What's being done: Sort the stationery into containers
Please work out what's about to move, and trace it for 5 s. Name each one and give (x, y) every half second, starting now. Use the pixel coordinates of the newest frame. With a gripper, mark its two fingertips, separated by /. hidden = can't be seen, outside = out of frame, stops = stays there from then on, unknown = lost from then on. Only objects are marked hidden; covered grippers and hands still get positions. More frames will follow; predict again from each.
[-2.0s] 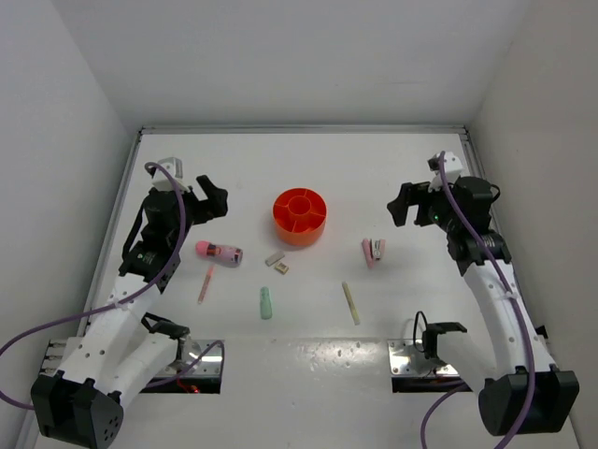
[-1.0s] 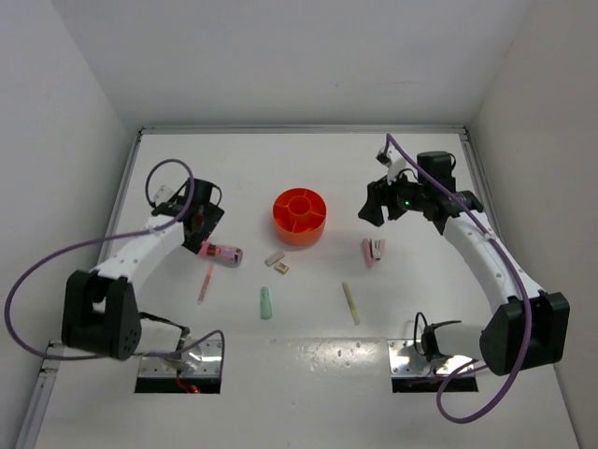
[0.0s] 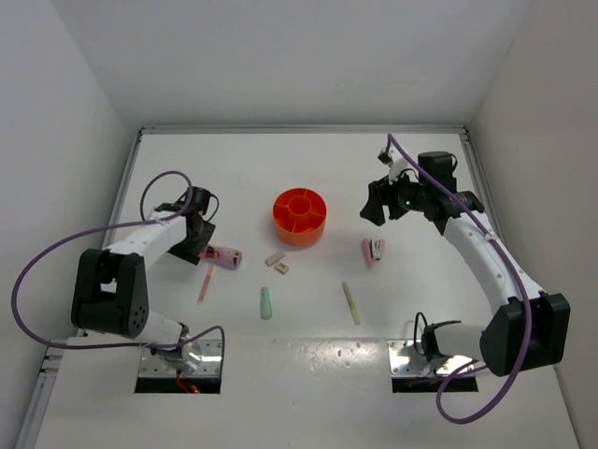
pink-capped clear tube: (219, 254) (220, 248) (230, 230) (284, 177) (297, 171) (300, 179) (298, 187) (299, 190) (300, 195) hidden (299, 208)
robot's left gripper: (197, 260)/(206, 240) (201, 259)/(210, 245) (210, 217)/(219, 207) (279, 151)/(292, 154) (295, 154)/(309, 159) (297, 163)/(310, 168) (295, 172)/(309, 176) (296, 174)/(309, 178) (297, 182)/(310, 187) (294, 186)/(309, 191) (287, 175)/(304, 180)
robot's right gripper: (361, 213)/(379, 202) (361, 213)/(379, 202) (369, 209)/(372, 207) (368, 219)/(369, 218) (366, 228)/(367, 226) (364, 228)/(365, 228) (364, 228)/(365, 227) (365, 228)/(365, 227) (364, 229)/(366, 226) (362, 232)/(368, 223) (366, 227)/(372, 219)

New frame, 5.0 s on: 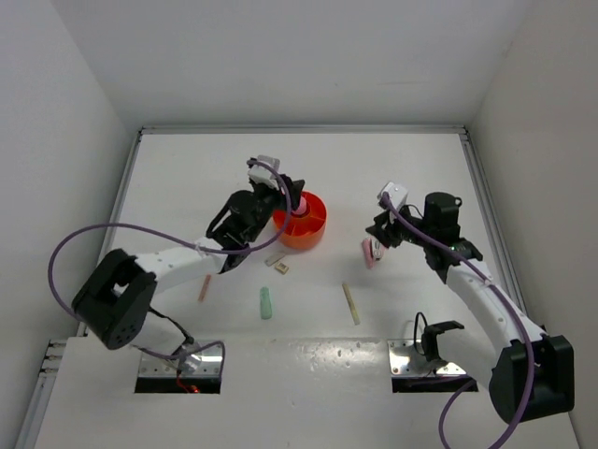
pink highlighter: (367, 254) (367, 254) (367, 254) (367, 254) (367, 254) (365, 254) (358, 245) (329, 204) (316, 189) (313, 201) (313, 210)
robot's left gripper: (287, 175)/(304, 180) (232, 179)/(264, 174) (208, 217)/(241, 211) (210, 218)/(243, 213) (211, 219)/(244, 215) (211, 219)/(244, 215) (213, 219)/(246, 215) (217, 216)/(249, 214) (218, 217)/(249, 215) (225, 219)/(252, 219) (254, 258)/(271, 259)
robot's right gripper: (366, 227)/(372, 219) (365, 211)/(372, 208) (360, 232)/(366, 229) (362, 239)/(369, 236) (361, 244)/(369, 240) (362, 250)/(367, 247) (351, 242)/(353, 241) (321, 200)/(323, 197) (312, 178)/(314, 176) (309, 192)/(316, 186) (319, 182)/(330, 175)

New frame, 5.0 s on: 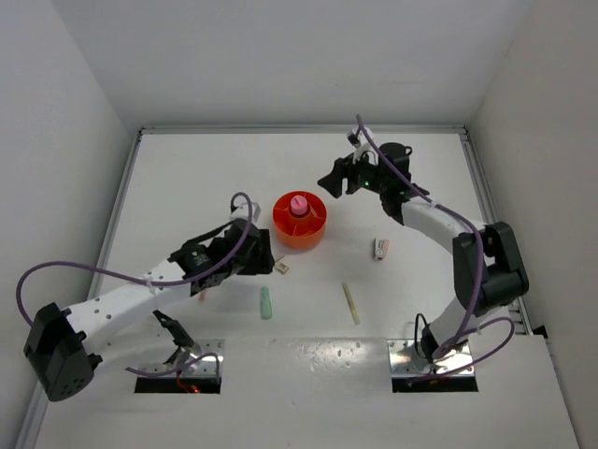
green highlighter: (265, 303) (265, 303) (265, 303) (266, 304) hidden hidden hidden hidden hidden hidden (307, 203)
robot's left gripper: (254, 261)/(274, 262) (252, 293)/(270, 293) (260, 293)/(274, 293) (277, 280)/(284, 280) (318, 184)/(325, 185) (320, 169)/(326, 170) (312, 174)/(319, 174) (312, 183)/(319, 183) (308, 185)/(320, 186) (319, 156)/(323, 156) (235, 177)/(269, 173)
robot's right gripper: (319, 181)/(334, 171) (335, 185)/(350, 175) (341, 187)/(356, 179) (348, 183)/(355, 179) (358, 184)/(363, 182) (369, 180)/(374, 177) (373, 177)/(378, 175) (376, 177)/(382, 174) (375, 178)/(387, 174) (379, 202)/(391, 196) (377, 241)/(400, 231)

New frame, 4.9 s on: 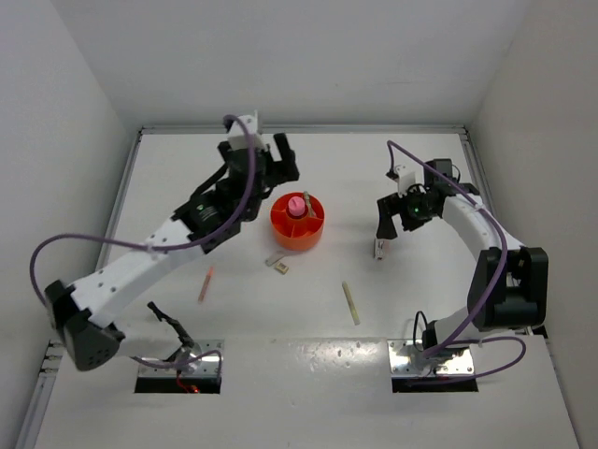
pink and white mini stapler: (380, 249) (380, 249) (380, 249) (376, 242) (372, 234) (344, 223) (334, 206) hidden (309, 223) hidden hidden
robot's left gripper: (258, 155)/(293, 152) (215, 201)/(248, 196) (215, 202)/(247, 197) (215, 203)/(247, 199) (214, 204)/(246, 200) (211, 204)/(243, 199) stops
robot's right gripper: (378, 236)/(401, 224) (376, 253)/(389, 252) (368, 253)/(386, 252) (373, 251)/(385, 250) (373, 244)/(383, 243) (338, 225)/(344, 224) (334, 211)/(339, 201) (321, 218)/(319, 206) (317, 228)/(311, 218) (311, 223)/(306, 214) (312, 227)/(305, 214)

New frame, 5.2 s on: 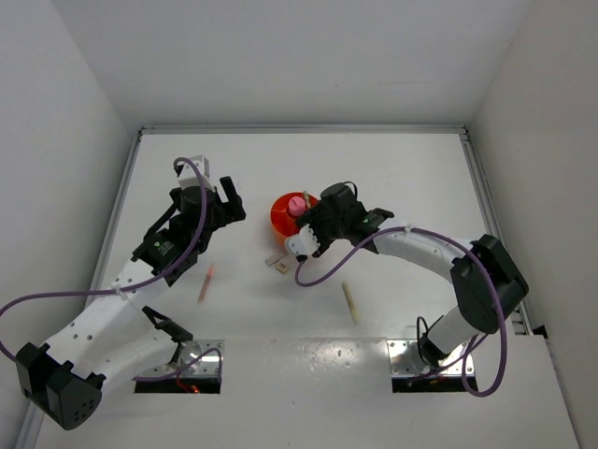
slim orange pen: (206, 283) (206, 283) (206, 283) (206, 283) (206, 283) (206, 283) (209, 284) (227, 254) (256, 214) (279, 186) hidden
robot's left gripper: (208, 204)/(239, 198) (208, 204)/(239, 198) (208, 204)/(239, 198) (229, 204)/(233, 204) (209, 252)/(231, 246) (202, 271)/(221, 265) (207, 276)/(222, 272) (218, 270)/(221, 269) (265, 183)/(268, 182) (274, 170)/(277, 170) (280, 175)/(283, 175)
robot's right gripper: (313, 230)/(305, 213) (314, 231)/(302, 206) (318, 235)/(304, 206) (312, 216)/(311, 179) (314, 201)/(314, 200) (322, 205)/(322, 204) (322, 204)/(323, 203) (324, 204)/(324, 203) (332, 212)/(332, 211) stops

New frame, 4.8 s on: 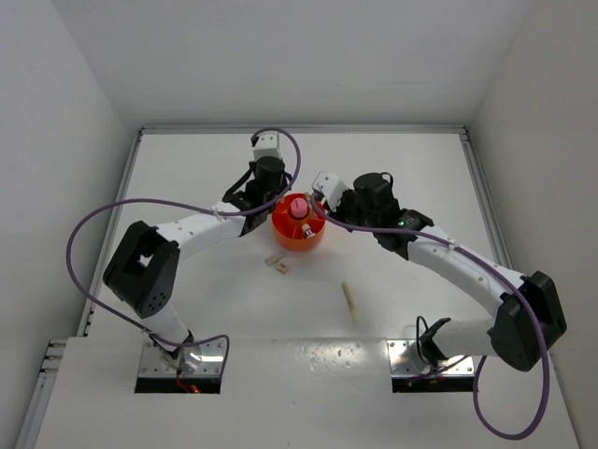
slim yellow pen: (350, 303) (350, 303) (350, 303) (350, 303) (350, 303) (352, 302) (365, 293) (341, 253) (282, 189) (271, 181) (275, 186)
robot's left gripper: (278, 171)/(281, 171) (281, 176)/(287, 175) (275, 176)/(286, 175) (236, 192)/(257, 187) (227, 211)/(248, 207) (227, 212)/(248, 208) (226, 213)/(247, 209) (227, 213)/(248, 209) (224, 213)/(245, 208) (215, 213)/(236, 207) (216, 214)/(237, 209)
robot's right gripper: (331, 210)/(332, 209) (335, 207)/(335, 207) (333, 221)/(345, 201) (344, 273)/(347, 266) (340, 289)/(346, 278) (343, 287)/(346, 281) (347, 285)/(348, 284) (325, 245)/(325, 244) (268, 170)/(269, 169) (245, 164)/(246, 162) (261, 174)/(262, 173)

